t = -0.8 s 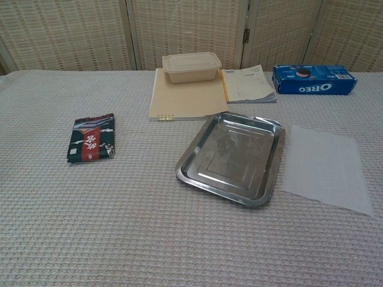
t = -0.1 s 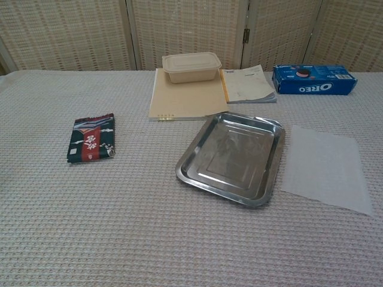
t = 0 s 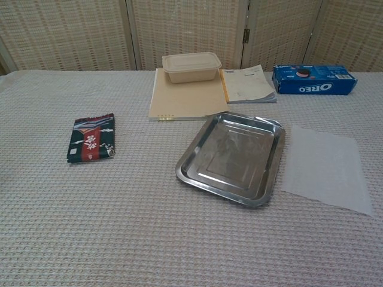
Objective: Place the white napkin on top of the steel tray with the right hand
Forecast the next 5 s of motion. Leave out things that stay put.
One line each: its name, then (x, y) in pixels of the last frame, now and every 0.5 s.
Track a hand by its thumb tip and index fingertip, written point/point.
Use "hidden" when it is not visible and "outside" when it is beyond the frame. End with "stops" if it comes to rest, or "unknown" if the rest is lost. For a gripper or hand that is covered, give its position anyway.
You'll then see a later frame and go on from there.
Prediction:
white napkin: (326, 167) (326, 167) (326, 167) (326, 167) (320, 165) (324, 168) (324, 161) (339, 128) (288, 81) (251, 130) (259, 162)
right robot hand: outside outside (382, 190)/(360, 164) (374, 190)/(349, 165) (361, 187)/(337, 166) (354, 186)/(345, 177) (353, 173)/(349, 167) (364, 121)/(363, 114) (310, 62)/(311, 48) (283, 106)/(281, 102) (284, 157)/(279, 151)

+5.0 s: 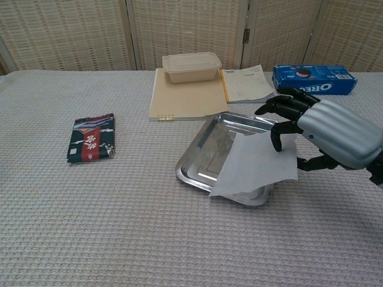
white napkin: (259, 162) (262, 160) (255, 159) (240, 157) (229, 158) stops
right robot hand: (284, 157)/(279, 151) (286, 159)/(282, 154) (280, 161)/(276, 157) (269, 162)/(264, 156) (258, 166)/(250, 153) (265, 167)/(225, 132) (267, 163)/(219, 124) (262, 169)/(217, 131) (266, 166)/(221, 129) (266, 160)/(224, 117) (288, 155)/(248, 101)

